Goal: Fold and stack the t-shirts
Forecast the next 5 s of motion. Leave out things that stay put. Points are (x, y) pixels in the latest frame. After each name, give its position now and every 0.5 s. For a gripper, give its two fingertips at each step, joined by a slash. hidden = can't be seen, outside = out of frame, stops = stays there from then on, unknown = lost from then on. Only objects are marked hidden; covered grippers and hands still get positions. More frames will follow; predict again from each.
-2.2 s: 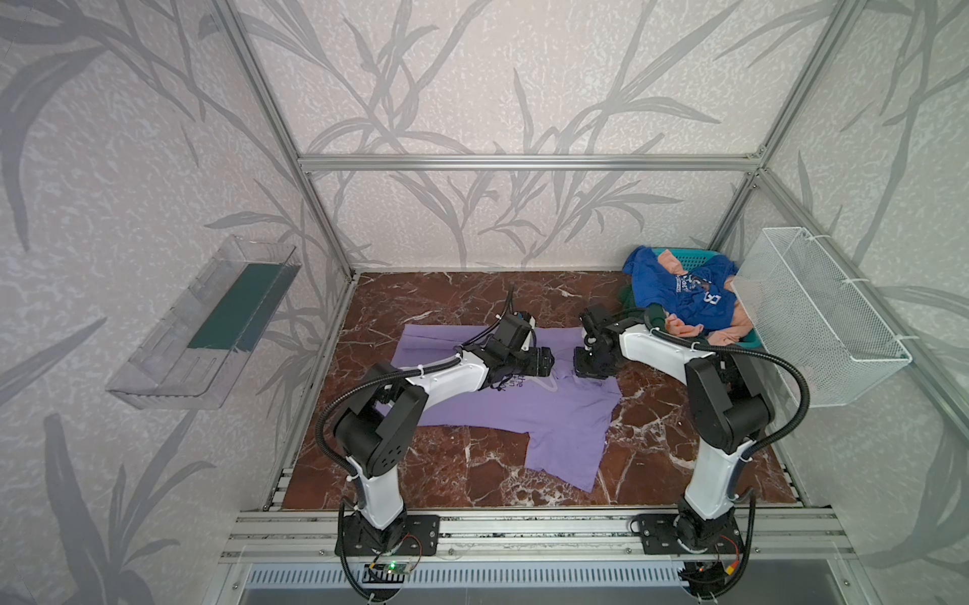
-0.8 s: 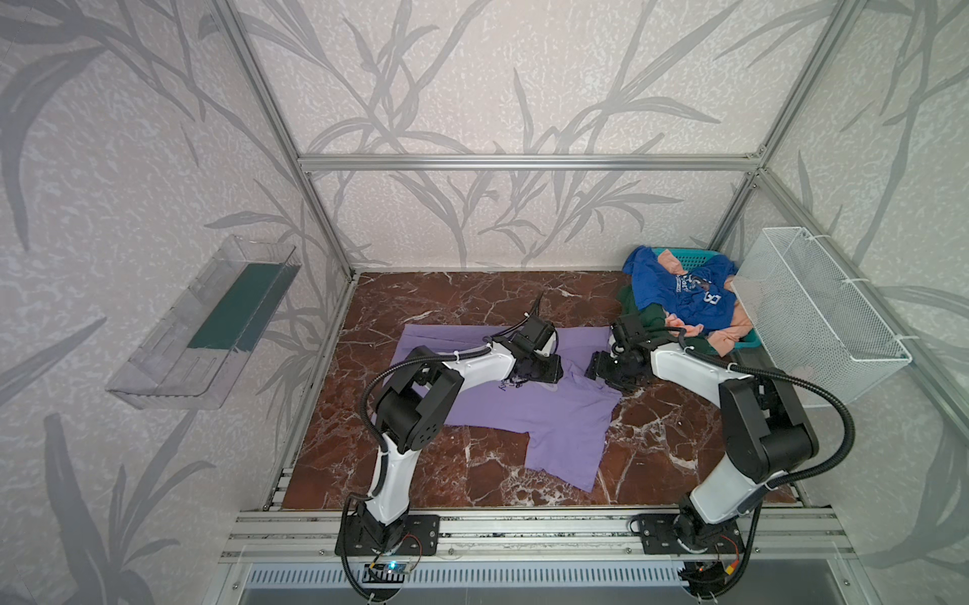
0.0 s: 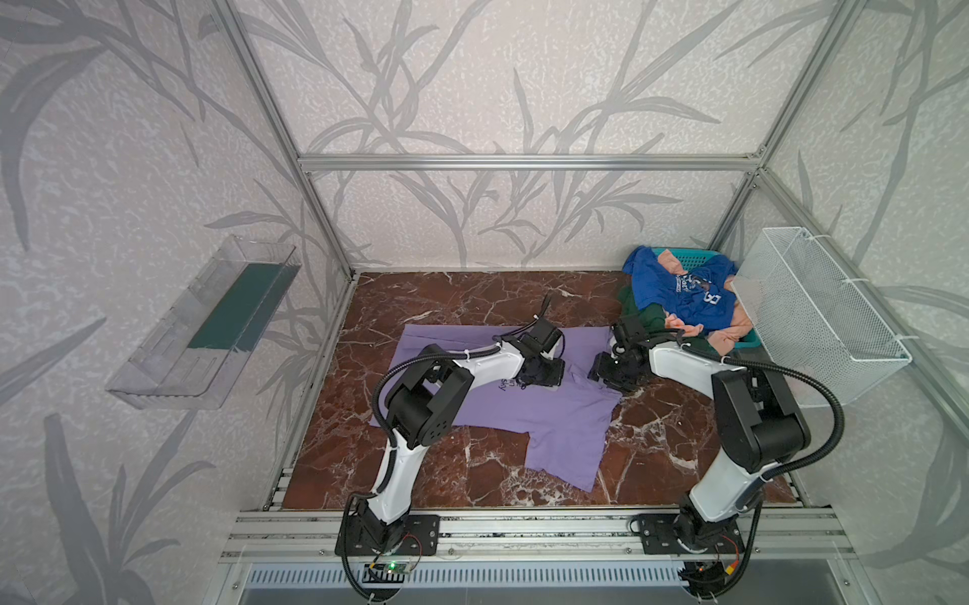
robot's left gripper: (557, 380)/(557, 380) (551, 379)/(551, 379) (544, 376)/(546, 376) (509, 363)/(537, 365) (454, 363)/(491, 361) (428, 394)/(463, 383) (432, 402)/(464, 390) (441, 377)/(471, 363) (436, 390)/(465, 375) (424, 401)/(454, 385) (409, 378)/(440, 360)
robot's right gripper: (589, 377)/(607, 385) (591, 372)/(608, 378) (593, 371)/(610, 377) (585, 369)/(611, 378) (590, 367)/(623, 377) (587, 390)/(621, 397) (577, 381)/(610, 388) (579, 359)/(612, 366) (580, 347)/(611, 352) (583, 336)/(602, 339) (583, 326)/(601, 329)

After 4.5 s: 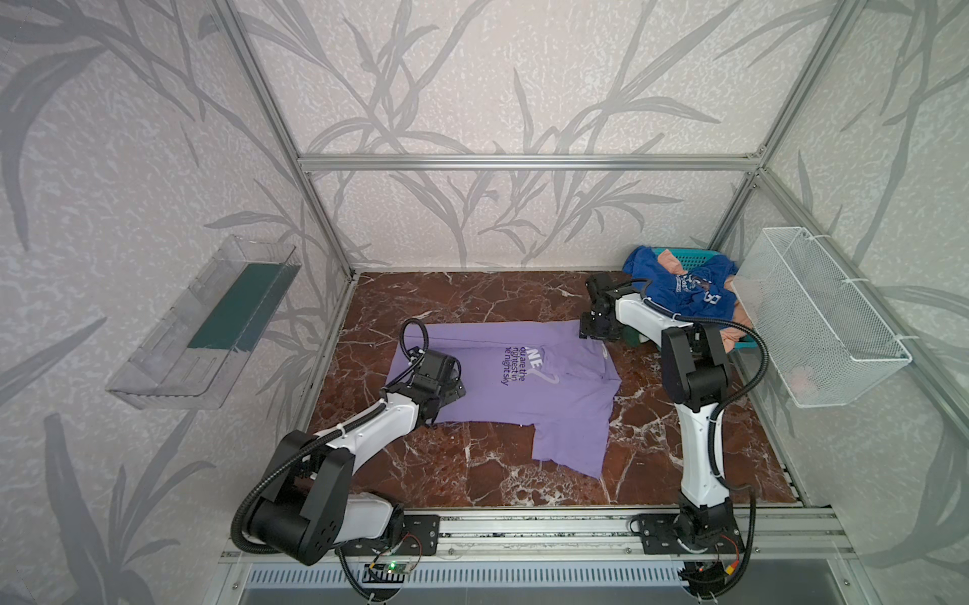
robot's left gripper: (423, 400)/(454, 384) (408, 376)/(439, 358) (397, 349)/(419, 334) (394, 337)/(409, 327) (402, 340)/(411, 334) (405, 351)/(412, 347) (409, 350)/(409, 349) (410, 317)/(410, 317) (414, 298)/(414, 298) (415, 281)/(416, 280) (418, 298)/(419, 298)
robot's right gripper: (583, 336)/(601, 338) (583, 325)/(602, 328) (581, 331)/(614, 337) (585, 359)/(620, 366) (589, 369)/(624, 375) (590, 371)/(625, 377) stops

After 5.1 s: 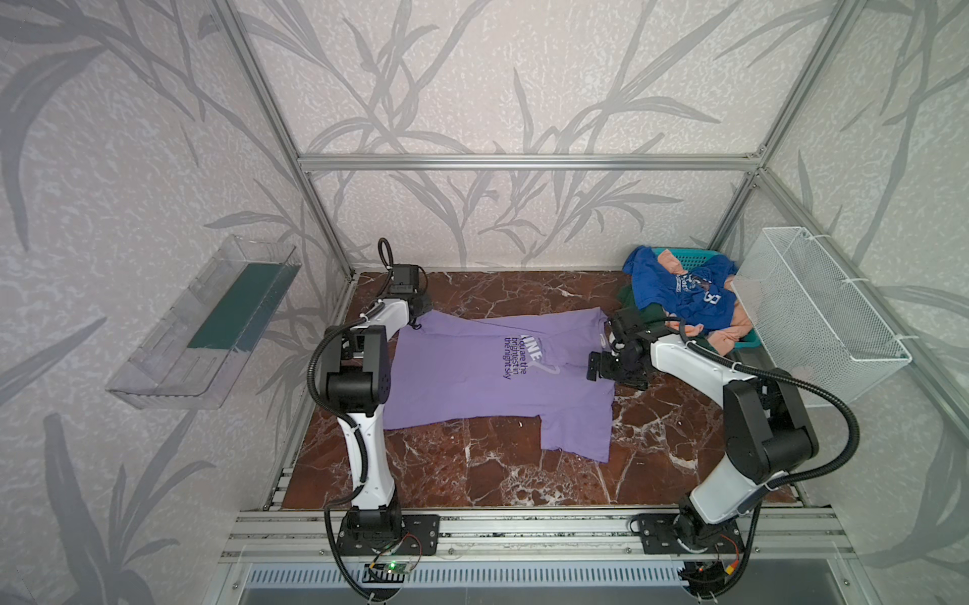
robot's left gripper: (417, 304)/(418, 304) (411, 312)/(412, 312) (405, 336)/(407, 335) (383, 341)/(394, 332) (401, 357)/(411, 348) (405, 366)/(414, 357) (405, 371)/(415, 362) (405, 371)/(415, 362) (404, 372)/(411, 365) (407, 365)/(408, 364) (407, 364)/(407, 364)
robot's right gripper: (588, 377)/(623, 384) (588, 377)/(623, 384) (589, 377)/(624, 385) (589, 376)/(624, 384) (579, 359)/(612, 368) (573, 347)/(604, 354) (581, 357)/(604, 362) (589, 361)/(596, 362) stops

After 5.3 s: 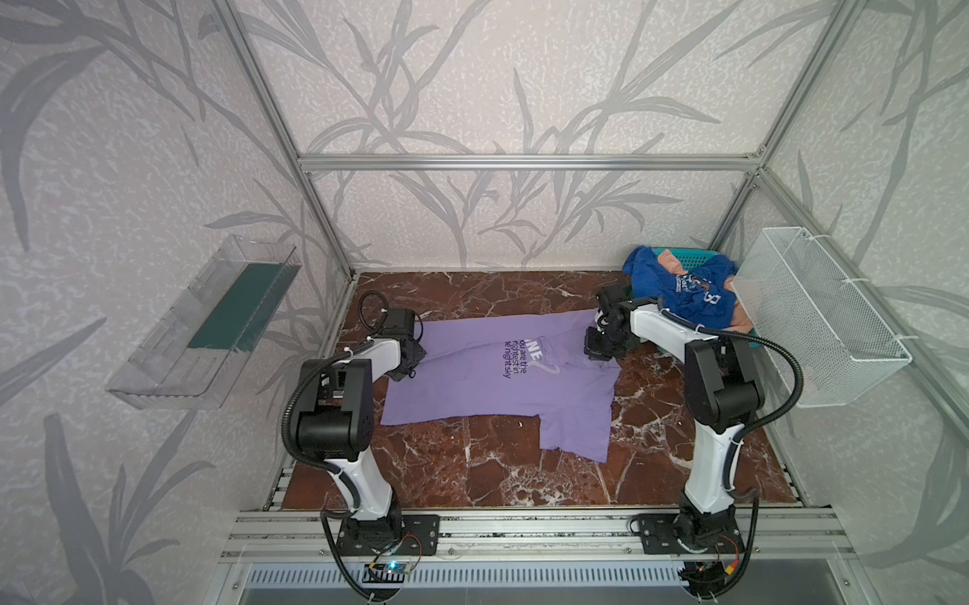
robot's left gripper: (406, 364)/(407, 363) (406, 364)/(406, 364) (402, 364)/(403, 363) (401, 361)/(402, 361) (403, 359)/(403, 358) (403, 358)/(404, 358) (403, 357)/(403, 357) (404, 357)/(404, 356) (404, 323)/(405, 323) (408, 293)/(408, 293) (407, 287)/(407, 287)
robot's right gripper: (590, 357)/(590, 358) (591, 357)/(591, 357) (591, 359)/(592, 359) (591, 359)/(592, 360) (590, 367)/(602, 370) (593, 366)/(599, 368) (594, 365)/(595, 365) (593, 353)/(594, 353) (590, 310)/(591, 310) (588, 270)/(589, 270) (574, 299)/(591, 302)

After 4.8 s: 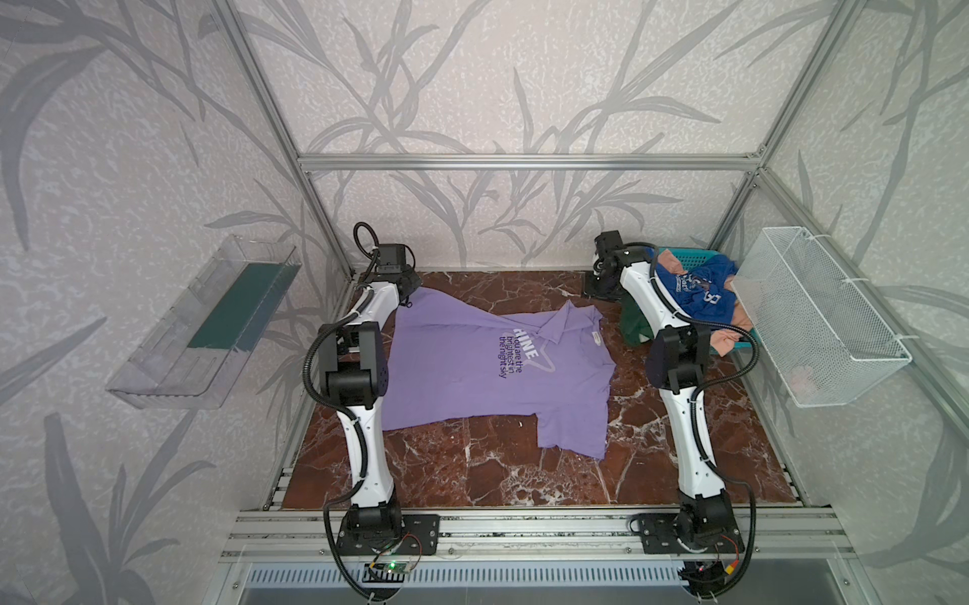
robot's left gripper: (406, 284)/(406, 284) (409, 288)/(410, 288) (412, 293)/(413, 293) (412, 294)/(412, 293) (412, 293)/(412, 293) (412, 278)/(412, 278) (416, 274)/(416, 274) (408, 287)/(408, 287) (407, 288)/(408, 288) (403, 293)/(403, 292) (399, 309)/(400, 309)
robot's right gripper: (580, 295)/(596, 297) (558, 305)/(575, 308) (558, 315)/(571, 316) (558, 319)/(563, 319) (559, 317)/(560, 317) (561, 290)/(562, 290) (564, 282)/(564, 282) (565, 290)/(565, 290) (566, 314)/(567, 314) stops

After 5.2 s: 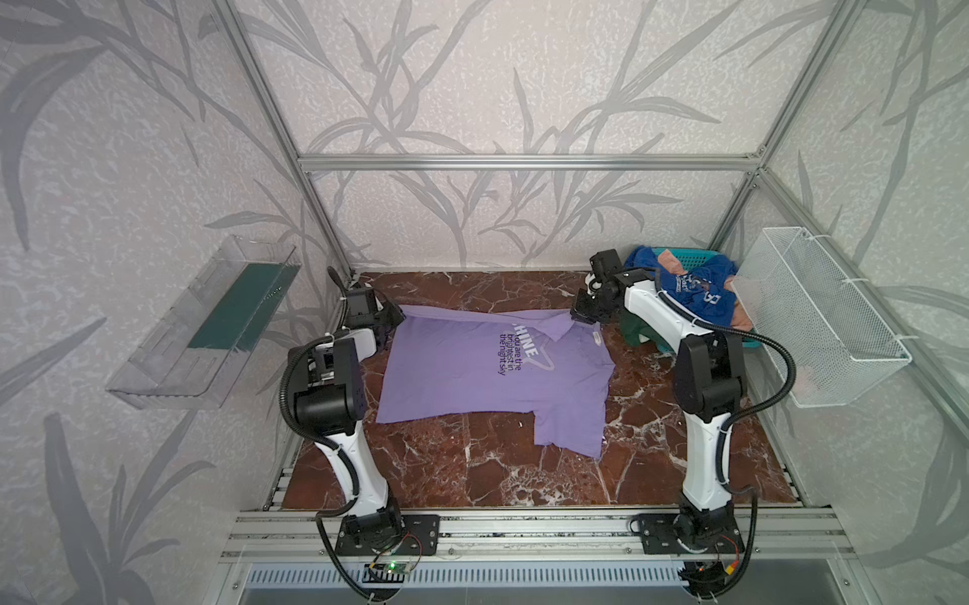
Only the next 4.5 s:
robot's left gripper: (396, 311)/(397, 311) (401, 325)/(401, 325) (395, 333)/(397, 330) (387, 338)/(401, 325) (471, 328)/(488, 324) (520, 332)/(536, 331) (524, 334)/(539, 334) (526, 339)/(539, 340) (541, 351)/(554, 353) (546, 348)/(559, 350)
robot's right gripper: (573, 317)/(573, 317) (573, 330)/(574, 331) (573, 330)/(574, 330) (571, 329)/(584, 335) (580, 326)/(596, 333) (579, 330)/(594, 336) (579, 326)/(588, 330) (581, 327)/(582, 327) (580, 310)/(581, 311) (577, 308)/(578, 308)

